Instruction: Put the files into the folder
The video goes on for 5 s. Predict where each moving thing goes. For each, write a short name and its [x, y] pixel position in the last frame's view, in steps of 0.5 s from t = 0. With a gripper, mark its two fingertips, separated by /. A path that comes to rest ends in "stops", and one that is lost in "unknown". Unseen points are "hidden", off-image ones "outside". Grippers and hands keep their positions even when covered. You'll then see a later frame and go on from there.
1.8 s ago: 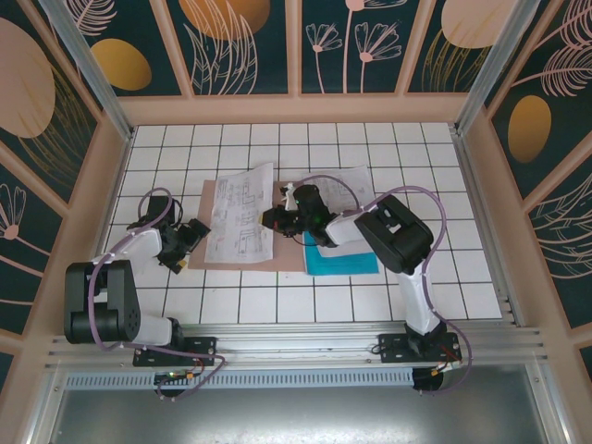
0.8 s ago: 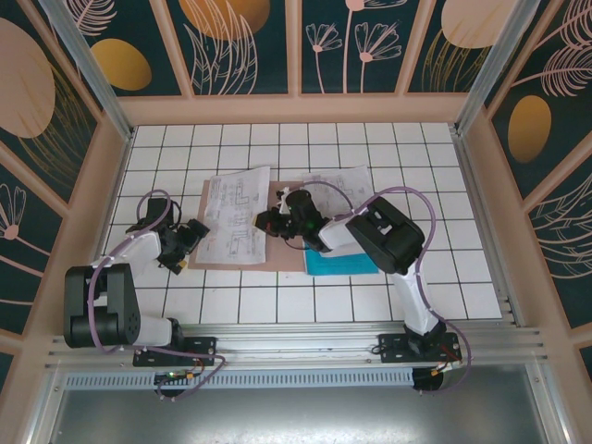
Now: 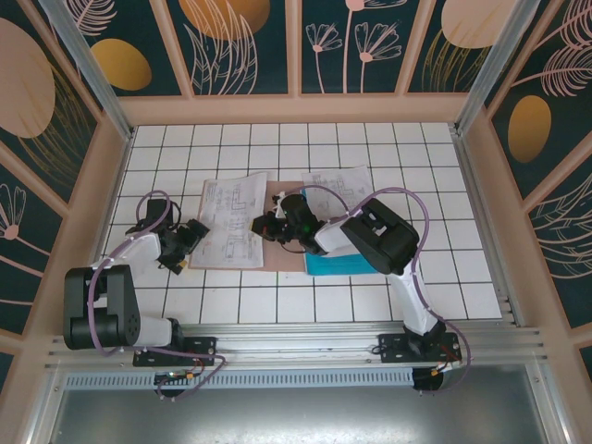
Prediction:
tan folder with metal clip: [277, 225] [277, 225] [277, 225] [294, 221] [303, 216] stops
white sheet with technical drawings: [231, 223] [230, 223] [233, 224] [249, 224] [262, 226] stops
white drawing sheet with red marks: [341, 211] [341, 211] [341, 211] [355, 200] [362, 191] stops
blue sheet: [339, 230] [339, 230] [339, 230] [354, 219] [361, 209] stops
robot's left gripper: [187, 261]/[205, 236] [187, 261]/[205, 236] [189, 260]/[206, 235] [211, 260]/[230, 237] [219, 258]/[239, 236] [252, 245]/[272, 227] [251, 256]/[271, 238] [250, 257]/[270, 239] stops
robot's right gripper: [250, 227]/[251, 228] [250, 229]/[250, 229] [259, 210]/[275, 220] [293, 198]/[307, 210] [305, 203]/[317, 216] [309, 199]/[320, 214] [303, 202]/[314, 218] [302, 207]/[313, 222] [302, 208]/[314, 224] stops

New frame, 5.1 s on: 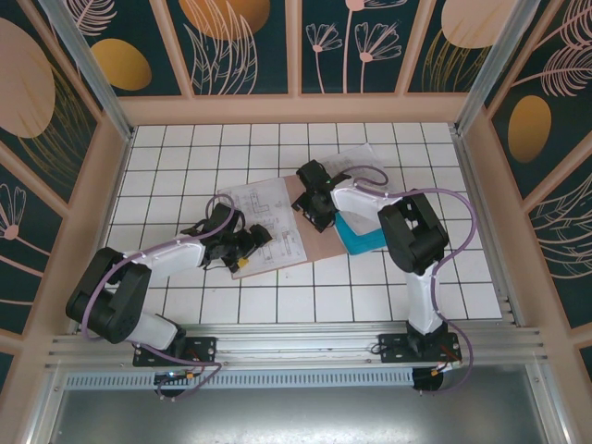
tan folder with metal clip: [303, 216] [304, 215] [304, 215] [304, 215] [295, 220] [291, 221] stops
white sheet with technical drawings: [262, 226] [263, 225] [263, 225] [262, 225] [251, 226] [247, 226] stops
white drawing sheet with red marks: [362, 191] [361, 188] [361, 188] [361, 189] [354, 195] [351, 198] [350, 199] [349, 200] [349, 200] [349, 200] [351, 207]
blue sheet: [361, 209] [361, 205] [361, 205] [361, 207] [354, 213] [351, 216] stops
robot's left gripper: [247, 260]/[267, 242] [247, 260]/[267, 241] [247, 260]/[267, 241] [246, 260]/[267, 242] [232, 261]/[253, 241] [227, 259]/[248, 240] [224, 255]/[246, 237] [260, 236]/[278, 220] [314, 255]/[333, 239] [321, 262]/[340, 245] [325, 260]/[341, 246]
robot's right gripper: [302, 212]/[317, 226] [300, 204]/[316, 216] [308, 189]/[326, 206] [297, 200]/[312, 217] [286, 177]/[300, 194] [288, 180]/[301, 197] [295, 197]/[308, 213] [345, 194]/[354, 212] [347, 199]/[354, 216] [346, 202]/[352, 220] [345, 213]/[350, 231]

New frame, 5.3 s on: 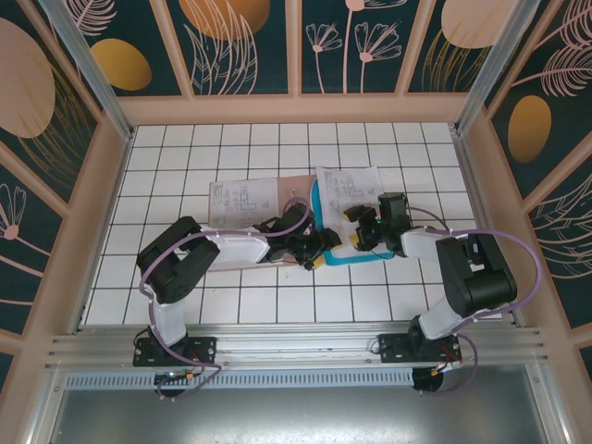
white drawing sheet with red marks: [352, 211] [354, 216] [355, 218] [349, 219] [347, 219] [346, 218] [343, 218] [341, 218] [339, 217] [337, 217] [334, 216]
robot's left gripper: [326, 260]/[340, 247] [327, 258]/[338, 248] [326, 260]/[336, 252] [326, 260]/[334, 254] [326, 261]/[333, 256] [329, 259]/[330, 258] [329, 256]/[330, 255] [315, 251]/[315, 250] [310, 256]/[310, 256] [316, 250]/[316, 250] [307, 255]/[308, 255]
robot's right gripper: [345, 217]/[350, 236] [344, 223]/[350, 241] [345, 225]/[352, 243] [339, 228]/[347, 246] [338, 227]/[346, 245] [337, 227]/[346, 245] [337, 198]/[348, 219] [346, 196]/[358, 217] [345, 196]/[358, 217] stops

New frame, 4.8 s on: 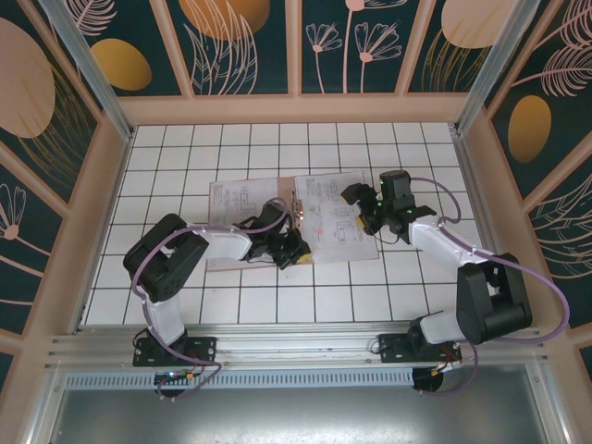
white sheet with technical drawings: [244, 223] [244, 223] [244, 223] [244, 223] [244, 223] [244, 223] [244, 223] [244, 223] [245, 222] [246, 222] [259, 230]
white drawing sheet with red marks: [335, 216] [334, 216] [334, 215] [334, 213] [334, 213] [334, 213] [335, 213] [336, 213] [336, 212] [337, 212] [342, 199]
blue sheet: hidden hidden hidden [334, 215] [334, 215] [334, 215] [335, 215] [336, 215] [336, 214] [337, 214] [342, 201]
robot's left gripper: [309, 255]/[309, 255] [308, 254]/[309, 254] [308, 253]/[309, 252] [310, 250]/[310, 250] [303, 253]/[311, 244] [287, 240]/[293, 234] [249, 256]/[252, 252] [248, 258]/[251, 255] [248, 258]/[251, 255] [249, 257]/[252, 254] [278, 262]/[281, 259]
robot's right gripper: [344, 198]/[356, 218] [337, 199]/[351, 219] [335, 191]/[349, 210] [336, 192]/[349, 212] [336, 191]/[350, 210] [325, 178]/[335, 190] [286, 173]/[298, 180] [282, 181]/[295, 188] [279, 188]/[292, 195] [303, 203]/[315, 213] [333, 211]/[339, 225]

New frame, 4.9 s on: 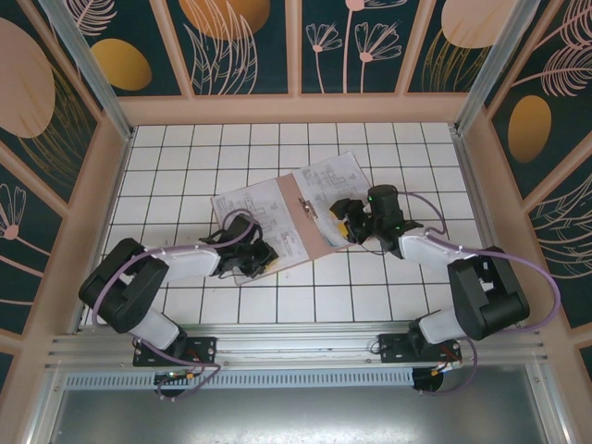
robot's left gripper: [272, 262]/[275, 259] [286, 260]/[289, 257] [286, 260]/[289, 257] [285, 259]/[288, 256] [282, 258]/[286, 255] [277, 264]/[281, 261] [270, 272]/[273, 269] [268, 273]/[271, 271] stops
robot's right gripper: [330, 211]/[337, 225] [320, 202]/[326, 215] [305, 205]/[310, 213] [307, 207]/[310, 212] [309, 208]/[311, 210] [311, 210]/[311, 211] [314, 217]/[315, 217] [318, 221]/[319, 221] [319, 223]/[320, 224] stops

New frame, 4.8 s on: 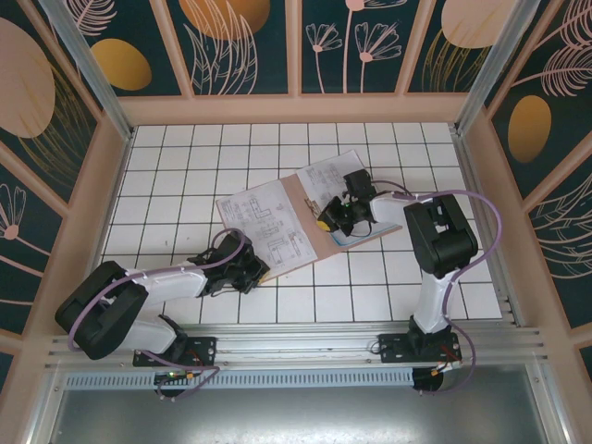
white sheet with technical drawings: [266, 231] [266, 231] [267, 230] [268, 229] [268, 228] [267, 226] [266, 226] [261, 222] [253, 218] stops
white drawing sheet with red marks: [347, 198] [347, 199] [347, 199] [348, 199] [349, 199] [347, 194] [347, 191] [344, 198] [340, 206] stops
robot's left gripper: [265, 274]/[267, 272] [264, 274]/[266, 271] [264, 273]/[266, 270] [266, 271]/[268, 268] [268, 270]/[270, 267] [269, 270]/[272, 267] [269, 269]/[272, 267] [256, 265]/[258, 263] [233, 257]/[239, 252] [217, 231]/[235, 217] [207, 236]/[227, 222]
robot's right gripper: [320, 225]/[321, 225] [321, 226]/[321, 227] [320, 226]/[321, 227] [321, 225]/[321, 225] [320, 225]/[321, 226] [318, 221]/[318, 221] [310, 179]/[317, 193] [327, 187]/[335, 201] [326, 217]/[335, 228] [306, 213]/[316, 223] [288, 228]/[298, 236]

